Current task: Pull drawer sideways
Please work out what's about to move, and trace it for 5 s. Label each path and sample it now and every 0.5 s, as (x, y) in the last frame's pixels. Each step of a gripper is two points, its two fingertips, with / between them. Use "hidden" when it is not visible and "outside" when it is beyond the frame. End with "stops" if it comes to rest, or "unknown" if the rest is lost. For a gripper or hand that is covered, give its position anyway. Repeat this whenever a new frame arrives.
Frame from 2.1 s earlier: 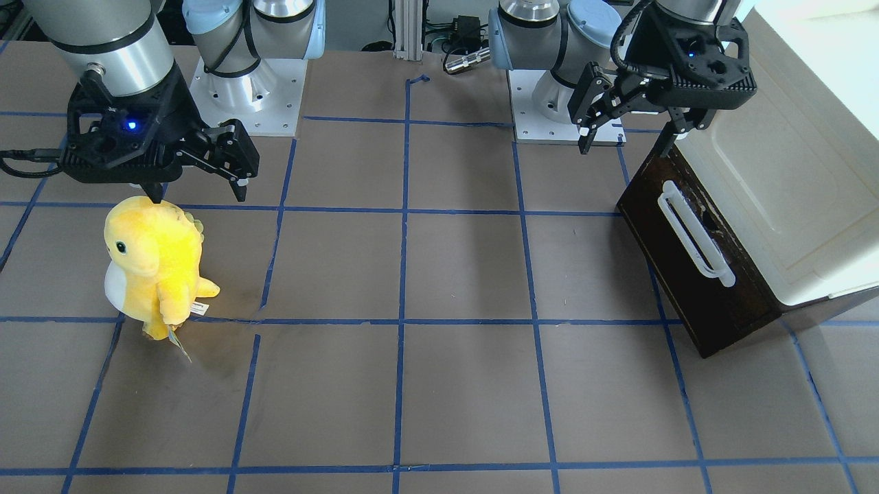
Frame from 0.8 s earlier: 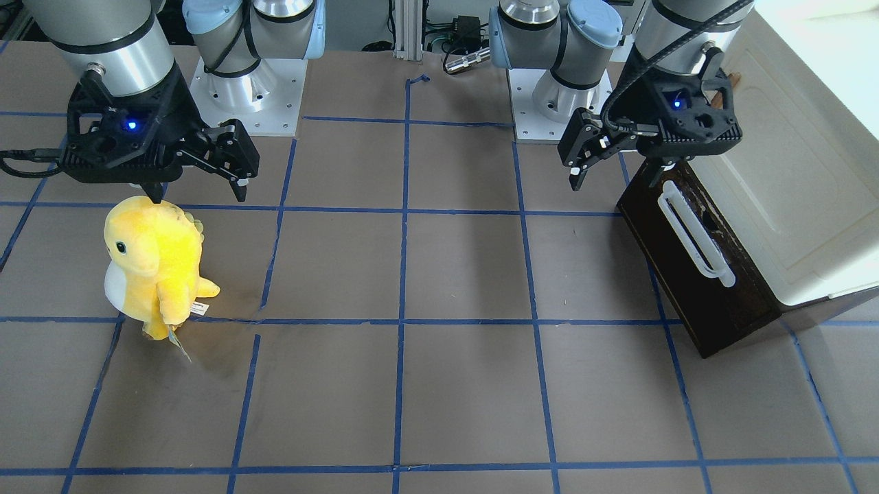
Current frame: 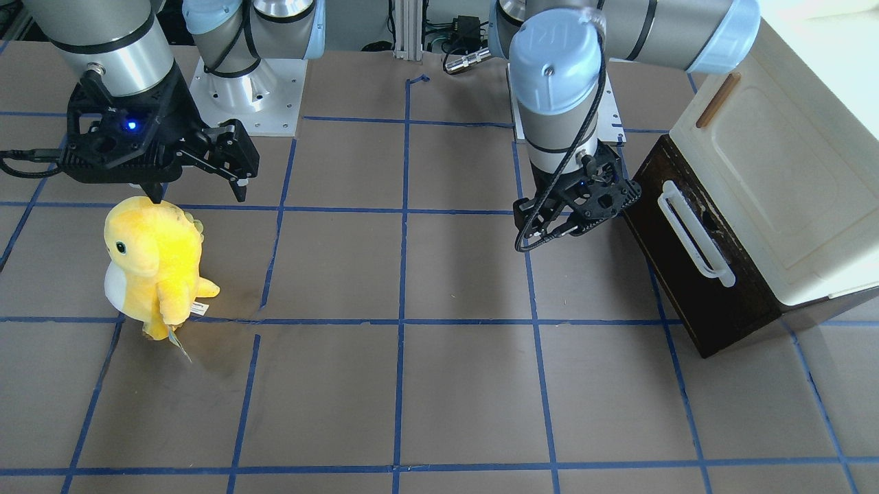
right gripper: (527, 247)/(604, 224) (572, 252)/(632, 222) (616, 258)/(659, 220) (660, 263)/(687, 218) (673, 261)/(702, 228) (681, 256)/(701, 232) (686, 254)/(703, 235) (689, 251)/(705, 237) stops

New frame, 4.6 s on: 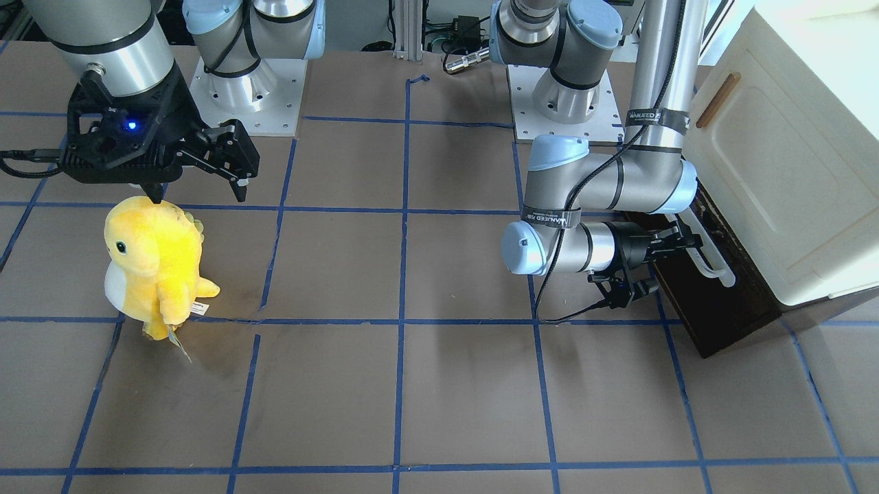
right gripper: (694, 248)/(702, 240) (694, 249)/(701, 242) (693, 250)/(700, 243) (691, 252)/(698, 244) (688, 253)/(695, 245) (681, 255)/(687, 247) (670, 258)/(675, 250) (661, 261)/(665, 252) (659, 261)/(663, 252) (663, 261)/(668, 252) (668, 261)/(672, 252)

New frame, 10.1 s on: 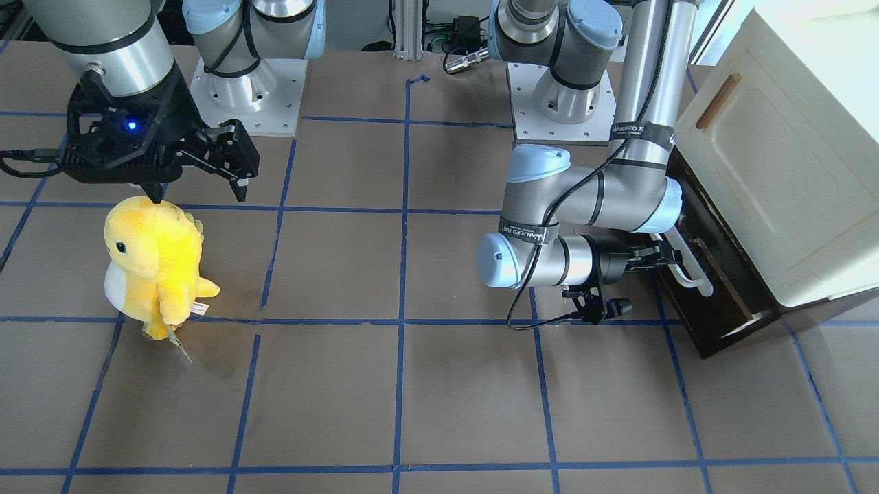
dark brown drawer with white handle: (705, 250) (703, 250) (702, 250) (699, 250) (694, 250) (689, 250) (686, 250) stops
right gripper: (677, 263)/(681, 254) (674, 263)/(678, 254) (672, 263)/(676, 255) (666, 264)/(670, 256) (657, 264)/(661, 256) (648, 265)/(652, 257) (648, 262)/(652, 254) (647, 259)/(652, 251) (641, 251)/(649, 243) (632, 239)/(642, 229) (598, 203)/(639, 197)

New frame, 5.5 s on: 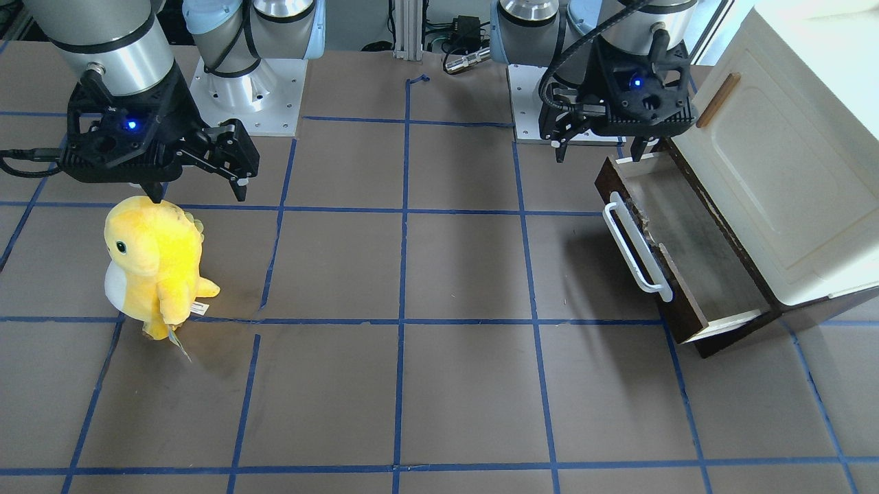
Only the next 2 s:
right gripper: (560, 162)/(636, 161) (571, 170)/(647, 176) (579, 174)/(655, 183) (584, 177)/(660, 184) (590, 179)/(666, 185)

